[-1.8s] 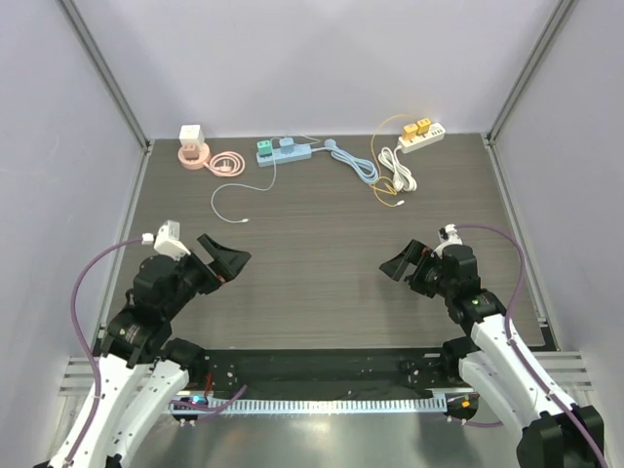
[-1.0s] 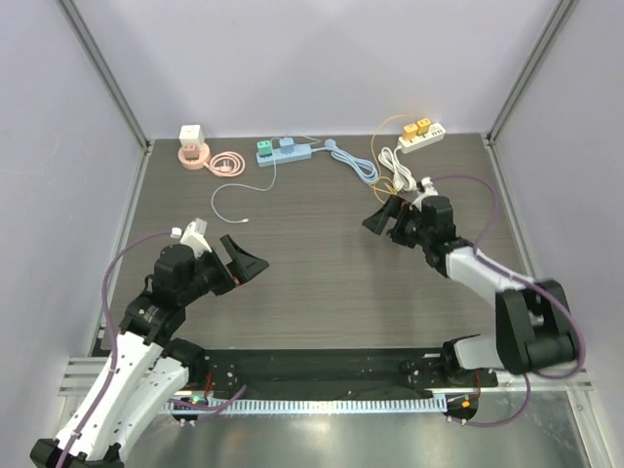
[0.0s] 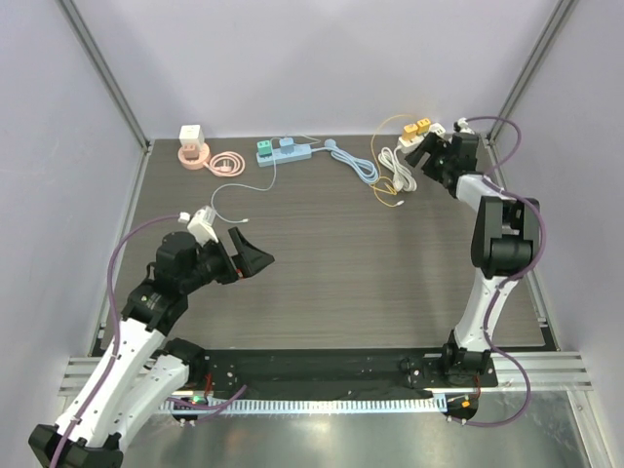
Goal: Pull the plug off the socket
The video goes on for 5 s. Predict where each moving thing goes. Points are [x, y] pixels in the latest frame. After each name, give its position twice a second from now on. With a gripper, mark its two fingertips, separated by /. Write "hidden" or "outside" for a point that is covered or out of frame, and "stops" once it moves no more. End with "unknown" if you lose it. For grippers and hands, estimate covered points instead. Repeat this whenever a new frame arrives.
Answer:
white power strip: [421, 138] [421, 138] [435, 155] [439, 190] [384, 220] [356, 235] stops
yellow charger with cable: [409, 132] [409, 132] [429, 151] [431, 187] [371, 219] [341, 235] [341, 235] hidden hidden hidden hidden
yellow cube plug: [423, 126] [423, 126] [438, 142] [443, 178] [384, 209] [354, 224] stops
robot's left gripper: [248, 263]/[272, 256] [250, 261]/[273, 254] [250, 260]/[274, 252] [253, 261]/[276, 254] [262, 264]/[283, 256] [288, 265]/[314, 264] [314, 263]/[338, 265] [324, 246]/[347, 251] [328, 234]/[350, 242] [336, 234]/[350, 239] [339, 237]/[348, 240]
robot's right gripper: [405, 159]/[426, 171] [397, 172]/[411, 180] [423, 186]/[428, 189] [413, 239]/[419, 241] [348, 290]/[354, 291] [342, 284]/[369, 286] [374, 255]/[399, 264] [366, 236]/[386, 246] [365, 222]/[381, 235] stops

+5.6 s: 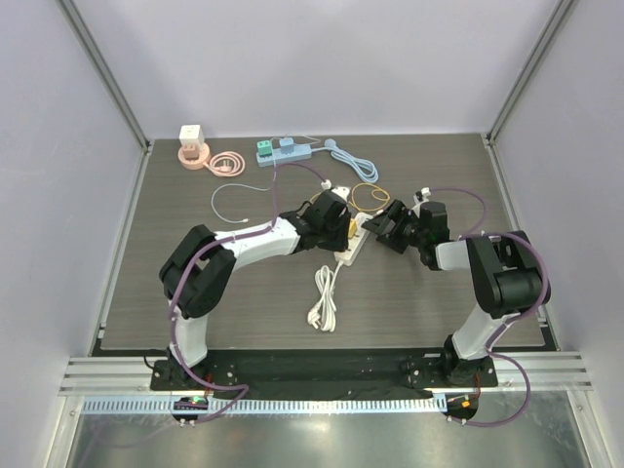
yellow charger with cable: [343, 243] [344, 247] [344, 249] [344, 250] [343, 250] [340, 252] [337, 251] [336, 237] [314, 206] [255, 169] [218, 227]
robot's left gripper: [339, 244]/[347, 246] [339, 249]/[348, 250] [341, 251]/[349, 253] [341, 252]/[349, 253] [340, 253]/[349, 254] [336, 252]/[344, 252] [333, 253]/[341, 254] [334, 239]/[342, 239] [308, 198]/[317, 198] [249, 165]/[259, 164] [213, 224]/[224, 220]
robot's right gripper: [363, 226]/[377, 238] [361, 227]/[373, 238] [359, 229]/[368, 237] [359, 230]/[367, 237] [359, 231]/[365, 237] [358, 231]/[363, 237] [356, 234]/[361, 239] [359, 233]/[364, 238] stops

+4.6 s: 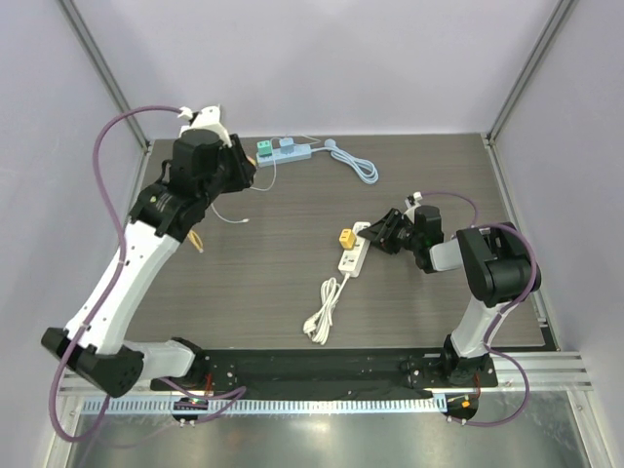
yellow charger with cable: [248, 164] [214, 237] [172, 274] [181, 285] [187, 282] [187, 281] [187, 281] hidden hidden hidden hidden
robot's left gripper: [243, 169]/[254, 167] [207, 235]/[217, 231] [167, 277]/[173, 268] [174, 297]/[182, 283] [175, 286]/[191, 256] [237, 239]/[259, 221] [314, 226]/[340, 224] [332, 223]/[357, 223] [336, 233]/[360, 236] [336, 240]/[360, 243] [345, 245]/[354, 247]

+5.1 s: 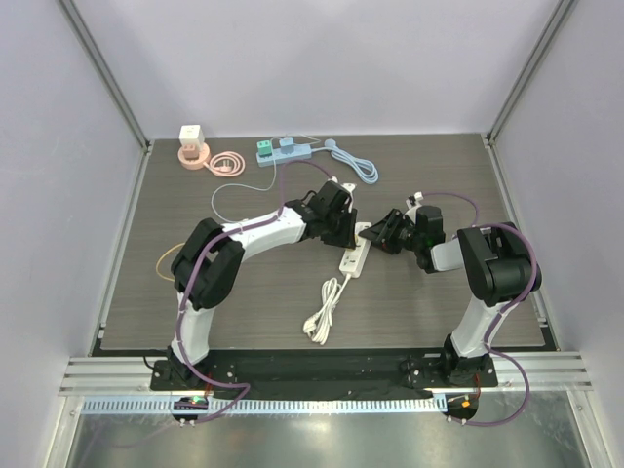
white power strip: [355, 250] [354, 250] [355, 251] [355, 251] [355, 251] [355, 251] [355, 251] [355, 251] [355, 251] [366, 246] [401, 234]
yellow cube plug: [347, 239] hidden [341, 213] hidden hidden [198, 301] [198, 299] [194, 297] stops
robot's left gripper: [347, 245]/[354, 246] [344, 244]/[352, 245] [339, 220]/[347, 221] [265, 224]/[273, 221] [201, 277]/[208, 271] [197, 305]/[202, 297] [196, 303]/[201, 295] [195, 307]/[206, 286] [216, 284]/[228, 263] [288, 249]/[307, 239] [292, 244]/[308, 234]
robot's right gripper: [361, 234]/[367, 239] [361, 234]/[367, 239] [360, 235]/[366, 240] [360, 235]/[366, 240] [360, 235]/[366, 240] [360, 235]/[366, 240] [360, 235]/[366, 240] [360, 235]/[366, 240] [360, 235]/[366, 240] [364, 234]/[370, 240] [407, 226]/[413, 233]

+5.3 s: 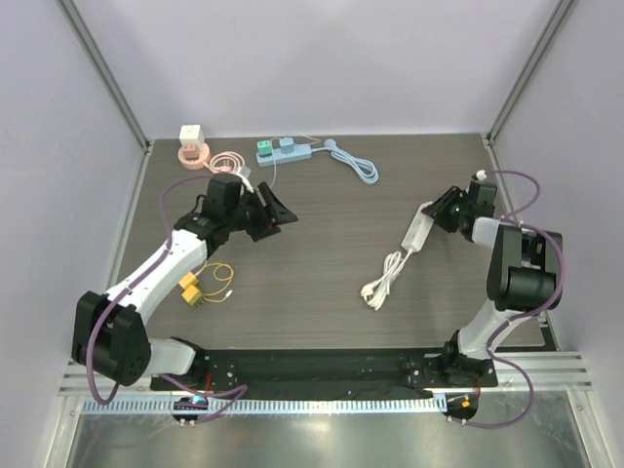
white power strip: [419, 227] [426, 219] stops
blue power strip: [284, 155] [284, 155] [284, 155] [284, 155] [299, 166] [310, 186] [314, 199] stops
green plug: [264, 148] [264, 148] [264, 148] [265, 148] [281, 153] [296, 166] [301, 176] hidden hidden hidden hidden
blue charger with cable: [287, 145] [287, 145] [287, 145] [287, 146] [302, 157] [313, 178] [317, 193] stops
robot's left gripper: [280, 228]/[295, 217] [271, 218]/[284, 205] [264, 211]/[277, 199] [260, 208]/[273, 196] [256, 207]/[270, 196] [257, 207]/[272, 199] [273, 207]/[298, 201] [296, 196]/[321, 189] [308, 199]/[331, 189] [312, 199]/[330, 190] [314, 198]/[329, 189]
robot's right gripper: [425, 211]/[432, 218] [427, 196]/[447, 210] [383, 156]/[411, 161] [365, 168]/[378, 170] [376, 196]/[380, 197] [370, 256]/[374, 257] [359, 282]/[373, 283] [360, 240]/[386, 242] [352, 243]/[374, 244] [350, 241]/[367, 241] [349, 244]/[365, 244]

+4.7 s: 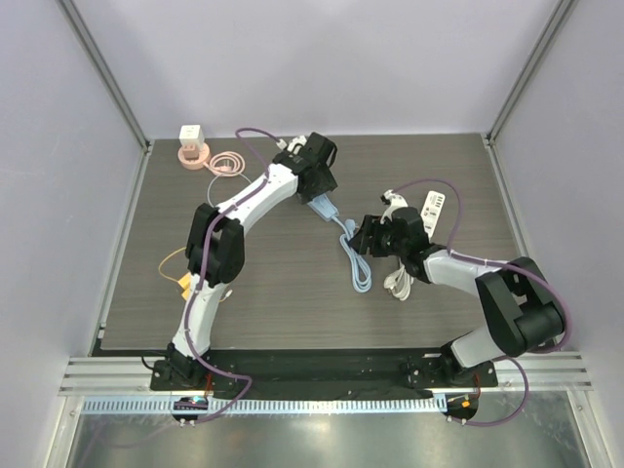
blue power strip: [314, 199] [314, 199] [314, 198] [315, 198] [310, 211] [314, 227] [315, 231] stops
robot's left gripper: [313, 199]/[330, 189] [314, 195]/[329, 186] [314, 199]/[325, 192] [315, 197]/[323, 193] [308, 213]/[317, 210] [315, 229]/[324, 227] [315, 231]/[324, 229] [316, 233]/[325, 232] stops
robot's right gripper: [350, 242]/[365, 242] [348, 246]/[364, 246] [348, 248]/[363, 248] [348, 246]/[363, 246] [347, 246]/[362, 246] [330, 235]/[343, 235] [323, 250]/[330, 250] [325, 250]/[333, 250] [328, 245]/[335, 244] [328, 245]/[334, 245] [324, 241]/[331, 241]

